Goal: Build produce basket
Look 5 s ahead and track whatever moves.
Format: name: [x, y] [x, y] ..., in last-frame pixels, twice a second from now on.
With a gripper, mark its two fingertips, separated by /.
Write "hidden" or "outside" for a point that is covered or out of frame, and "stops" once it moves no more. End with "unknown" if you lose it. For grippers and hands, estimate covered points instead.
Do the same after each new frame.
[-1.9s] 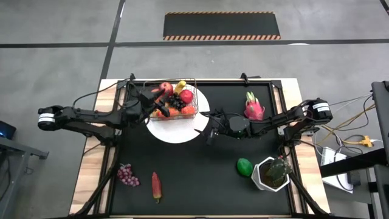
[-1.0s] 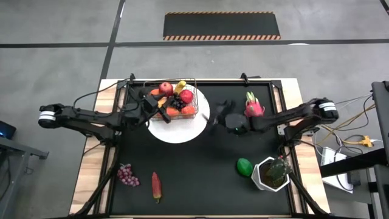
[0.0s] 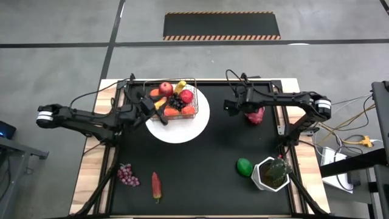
pink dragon fruit: [253, 109] [253, 109] [254, 109] [256, 109] [242, 108] [214, 115] [203, 122] [200, 123] [200, 123] [192, 117] [163, 98]
left gripper: [164, 94]/[170, 100] [163, 93]/[169, 99] [164, 93]/[170, 99] [165, 93]/[170, 99] [165, 94]/[170, 100] [170, 102]/[174, 108] [178, 108]/[181, 117] [187, 111]/[190, 122] [197, 116]/[199, 126] [189, 111]/[193, 117] [160, 92]/[168, 99]
right gripper: [244, 114]/[261, 106] [245, 114]/[262, 106] [246, 114]/[263, 106] [247, 113]/[263, 106] [236, 115]/[248, 101] [210, 125]/[217, 108] [200, 130]/[206, 115] [199, 130]/[204, 116] [200, 131]/[204, 117] [203, 130]/[208, 112] [207, 127]/[215, 111]

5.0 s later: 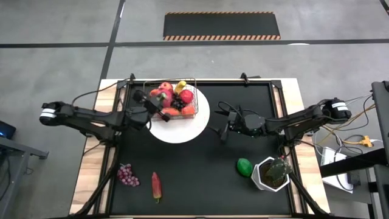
pink dragon fruit: [163, 98] [157, 100] [157, 100] stops
green avocado: [245, 167] [245, 167] [245, 167] [245, 167] [245, 167] [245, 167] [245, 167] [245, 167] [245, 166] [241, 160] [213, 133]
left gripper: [160, 92]/[168, 99] [155, 95]/[163, 102] [154, 96]/[163, 104] [154, 96]/[163, 104] [153, 97]/[161, 104] [154, 95]/[162, 102] [155, 93]/[162, 99] [156, 93]/[162, 98] [158, 94]/[165, 100] [159, 94]/[165, 100] [163, 97]/[168, 103]
right gripper: [207, 127]/[215, 111] [208, 127]/[214, 113] [208, 127]/[214, 113] [208, 127]/[215, 114] [209, 128]/[217, 116] [217, 137]/[224, 125] [226, 149]/[233, 136] [237, 160]/[247, 151] [240, 170]/[252, 162] [236, 165]/[247, 156] [211, 140]/[218, 129]

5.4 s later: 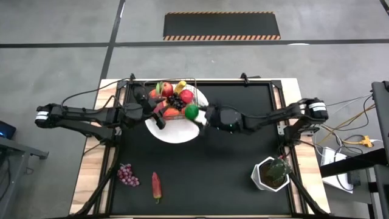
green avocado: [191, 112] [190, 101] [182, 107] [172, 110] stops
red chili pepper: [156, 186] [156, 186] [156, 186] [156, 186] [156, 186] [156, 186] [156, 186] [155, 186] [158, 178] [168, 160] [176, 148]
left gripper: [166, 99]/[170, 106] [169, 111]/[173, 119] [170, 121]/[174, 127] [157, 165]/[168, 163] [153, 187]/[166, 181] [151, 187]/[164, 182] [152, 189]/[162, 186] [151, 187]/[160, 186] [154, 177]/[163, 179] [165, 155]/[172, 161] [176, 144]/[177, 151]
right gripper: [191, 120]/[196, 106] [188, 109]/[195, 96] [187, 107]/[195, 87] [190, 108]/[194, 88] [190, 108]/[191, 88] [192, 109]/[191, 89] [193, 110]/[191, 90] [194, 110]/[191, 90] [192, 116]/[191, 94] [189, 127]/[191, 106] [187, 131]/[191, 123]

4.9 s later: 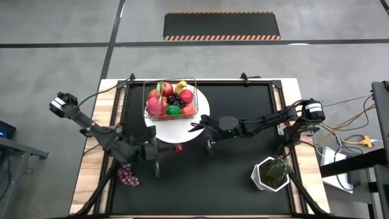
red chili pepper: [177, 148] [174, 144] [177, 137] [179, 133] [180, 128] [182, 114] [188, 88] [190, 90] stops
left gripper: [176, 145]/[177, 151] [173, 141]/[174, 147] [176, 133]/[178, 139] [179, 129]/[180, 135] [174, 126]/[177, 134] [162, 117]/[168, 128] [154, 107]/[160, 119] [154, 107]/[160, 119] [151, 134]/[159, 143] [141, 160]/[151, 166] [123, 177]/[136, 179]
right gripper: [188, 131]/[191, 123] [184, 128]/[190, 123] [179, 126]/[187, 120] [178, 130]/[183, 123] [179, 131]/[180, 124] [180, 118]/[182, 111] [185, 95]/[191, 87] [185, 95]/[193, 89] [187, 104]/[192, 89] [187, 110]/[190, 89] [187, 112]/[189, 90]

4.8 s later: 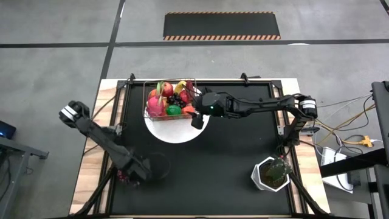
purple grape bunch: [127, 176] hidden hidden [163, 153] [177, 105] [180, 97] stops
left gripper: [129, 176]/[140, 181] [123, 179]/[135, 177] [136, 175]/[141, 176] [162, 147]/[162, 158] [172, 100]/[177, 111] [175, 93]/[182, 102] [174, 92]/[183, 103] [168, 100]/[176, 112] [162, 111]/[168, 122] [156, 117]/[160, 126] [151, 119]/[153, 126]
right gripper: [187, 112]/[189, 90] [188, 113]/[188, 91] [190, 115]/[190, 95] [196, 119]/[198, 104] [203, 124]/[205, 113] [208, 128]/[205, 115] [211, 129]/[205, 116] [216, 127]/[212, 114] [223, 125]/[220, 112] [232, 122]/[231, 110] [242, 119]/[244, 109]

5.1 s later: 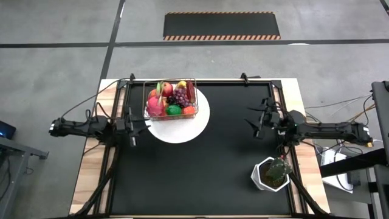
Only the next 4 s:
left gripper: [150, 119]/[151, 126] [152, 121]/[153, 128] [151, 121]/[153, 127] [153, 121]/[154, 128] [154, 123]/[155, 129] [155, 124]/[157, 130] stops
right gripper: [244, 119]/[247, 108] [252, 117]/[254, 106] [254, 116]/[257, 104] [252, 117]/[254, 105] stops

